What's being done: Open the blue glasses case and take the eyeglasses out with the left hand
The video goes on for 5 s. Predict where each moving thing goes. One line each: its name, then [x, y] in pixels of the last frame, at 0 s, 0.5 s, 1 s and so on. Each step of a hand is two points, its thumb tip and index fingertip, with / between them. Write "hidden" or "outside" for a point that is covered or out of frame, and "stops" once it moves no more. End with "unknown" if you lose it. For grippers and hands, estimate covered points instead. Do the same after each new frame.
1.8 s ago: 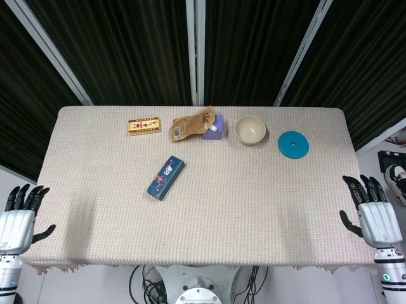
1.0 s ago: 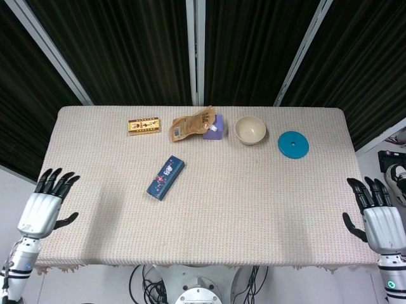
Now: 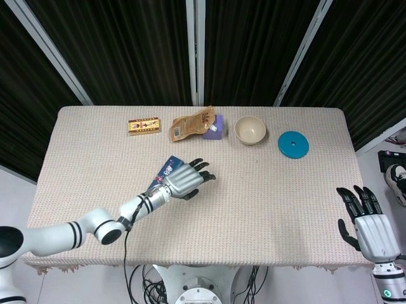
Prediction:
blue glasses case: [166, 178] [166, 178] [159, 179] [153, 185] [151, 187] [151, 187] [151, 187] [150, 184] [147, 179] [146, 173] [146, 170]
left robot hand: [198, 190]/[215, 178] [189, 177]/[202, 166] [160, 165]/[169, 154] [148, 173]/[156, 164] [151, 190]/[163, 172] [154, 195]/[166, 174] [152, 193]/[164, 174] [150, 189]/[159, 175] [148, 182]/[157, 166] [143, 167]/[151, 150] [147, 172]/[156, 158]

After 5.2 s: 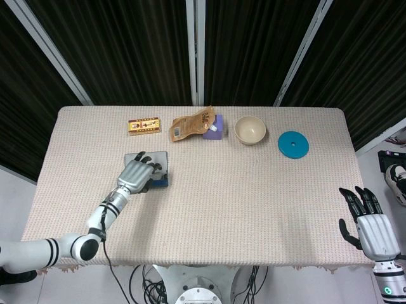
blue glasses case: [146, 170] [147, 174] [153, 184] [155, 186] [155, 186] [172, 188] [185, 195] [189, 198] [185, 199] [172, 199] [161, 191]
wire-frame eyeglasses: [148, 179] [148, 182] [149, 193] [151, 194] [151, 194] [164, 193] [175, 194] [179, 195] [176, 194] [167, 188] [162, 181]
left robot hand: [152, 180]/[161, 168] [155, 192]/[164, 183] [151, 205]/[161, 195] [138, 197]/[150, 179] [128, 193]/[140, 162] [148, 180]/[162, 148] [173, 180]/[188, 152] [177, 203]/[199, 172] [166, 205]/[185, 176] [157, 188]/[171, 158] [156, 169]/[170, 136]

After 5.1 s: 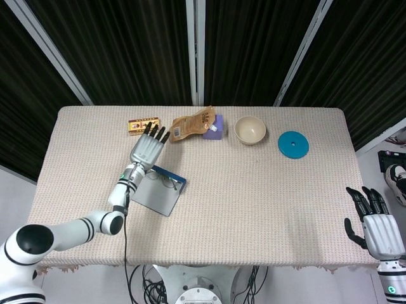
blue glasses case: [159, 190] [159, 190] [159, 190] [159, 190] [159, 190] [160, 188] [167, 179] [166, 172] stops
wire-frame eyeglasses: [161, 179] [161, 179] [161, 179] [161, 179] [160, 179] [162, 176] [168, 168] [164, 170] [159, 193] stops
left robot hand: [155, 165]/[169, 132] [164, 181]/[178, 160] [163, 178]/[172, 166] [161, 176]/[167, 168] [160, 175]/[165, 169] [162, 171]/[166, 165] [168, 163]/[172, 157] [166, 157]/[169, 151] [169, 160]/[173, 150] [168, 166]/[175, 142] [161, 182]/[165, 174]

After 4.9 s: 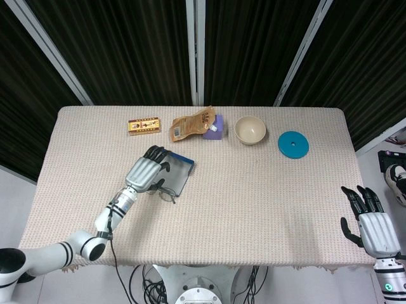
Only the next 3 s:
wire-frame eyeglasses: [159, 191] [159, 191] [159, 191] [159, 191] [154, 194] [137, 206] [138, 212]
left robot hand: [164, 179]/[168, 171] [153, 191]/[157, 184] [157, 192]/[161, 184] [158, 194]/[159, 189] [152, 195]/[152, 191] [132, 204]/[133, 195] [122, 199]/[121, 166]

